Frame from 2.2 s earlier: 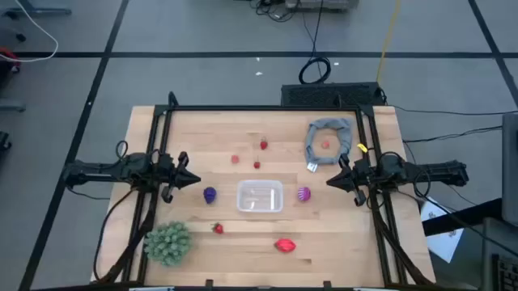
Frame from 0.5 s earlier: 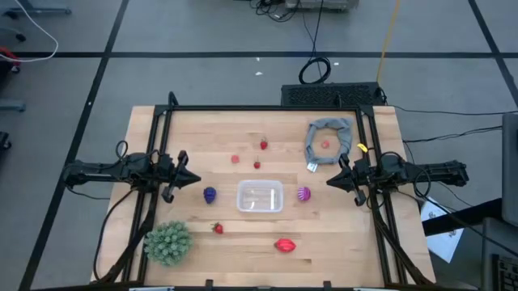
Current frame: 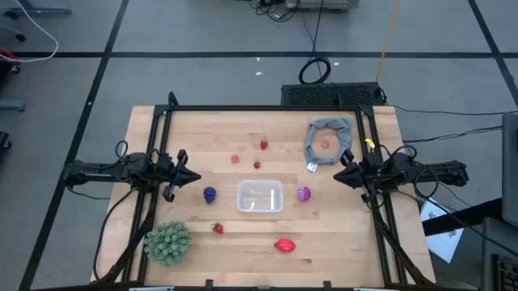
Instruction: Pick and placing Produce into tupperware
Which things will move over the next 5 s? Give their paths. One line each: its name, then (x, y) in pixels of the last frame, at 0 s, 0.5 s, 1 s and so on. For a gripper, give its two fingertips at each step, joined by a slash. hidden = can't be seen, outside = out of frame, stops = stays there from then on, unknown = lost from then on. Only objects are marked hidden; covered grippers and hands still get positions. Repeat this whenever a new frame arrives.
robot's left gripper: (201, 178)/(201, 178) (201, 178)/(201, 178) (195, 158)/(195, 158) (190, 155)/(190, 155) stops
robot's right gripper: (331, 178)/(331, 178) (332, 177)/(332, 177) (340, 156)/(340, 156) (349, 152)/(349, 152) (347, 153)/(347, 153) (350, 145)/(350, 143) (321, 123)/(325, 115) (331, 132)/(336, 123) (326, 135)/(330, 127) (332, 139)/(335, 131) (332, 148)/(335, 140)

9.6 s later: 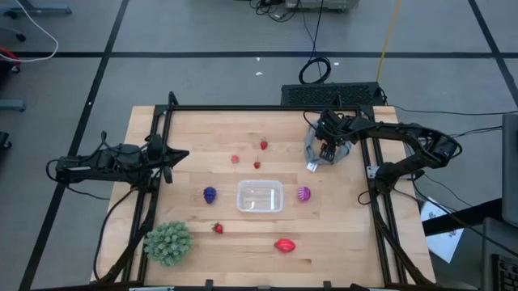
robot's right gripper: (323, 146)/(326, 138) (324, 147)/(327, 140) (322, 146)/(325, 139) (323, 145)/(325, 140) (323, 144)/(325, 140) (323, 142)/(325, 137) (321, 141)/(323, 136) (297, 160)/(298, 154) (267, 182)/(266, 176) (262, 196)/(261, 190) (266, 196)/(265, 190)

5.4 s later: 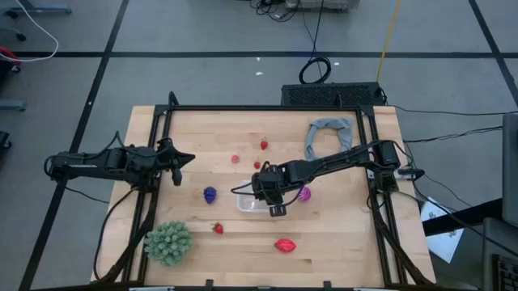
robot's left gripper: (196, 157)/(196, 157) (196, 157)/(196, 157) (196, 157)/(196, 157) (196, 157)/(196, 157) (196, 157)/(196, 157) (196, 157)/(196, 157) (208, 154)/(208, 154) (224, 148)/(226, 152) (226, 146)/(231, 155) (226, 151)/(233, 158) (230, 152)/(236, 160)
robot's right gripper: (266, 198)/(265, 192) (266, 199)/(265, 193) (269, 199)/(269, 194) (269, 201)/(268, 193) (265, 200)/(263, 191) (265, 176)/(263, 168) (276, 146)/(276, 137) (290, 127)/(292, 117) (297, 126)/(299, 116) stops

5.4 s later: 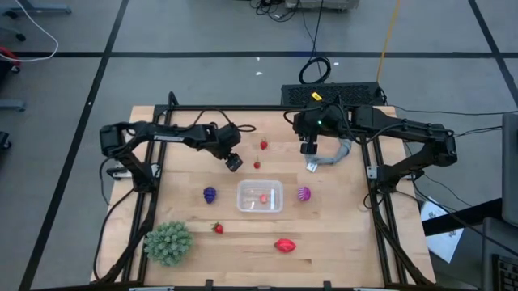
robot's left gripper: (231, 154)/(237, 161) (232, 154)/(238, 161) (233, 153)/(239, 160) (232, 155)/(238, 162) (232, 155)/(238, 162) (234, 157)/(237, 161) (235, 153)/(239, 157) (232, 158)/(235, 164) (238, 183)/(240, 190) (249, 195)/(251, 202) (251, 194)/(252, 200)
robot's right gripper: (294, 126)/(295, 116) (293, 126)/(295, 115) (293, 126)/(295, 115) (293, 126)/(295, 116) (293, 126)/(295, 116) (293, 126)/(295, 116) (293, 126)/(295, 116) (300, 119)/(302, 109) (308, 105)/(311, 96) (311, 101)/(315, 92) (311, 101)/(315, 92)

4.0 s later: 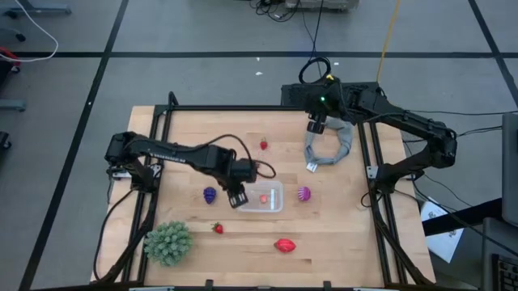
robot's left gripper: (238, 183)/(240, 190) (249, 195)/(251, 202) (251, 194)/(252, 200) (253, 190)/(255, 196) (253, 190)/(254, 196) (252, 191)/(254, 197) (250, 191)/(252, 197) (249, 192)/(251, 198) (250, 193)/(252, 200) (249, 190)/(253, 201) (248, 180)/(251, 192)

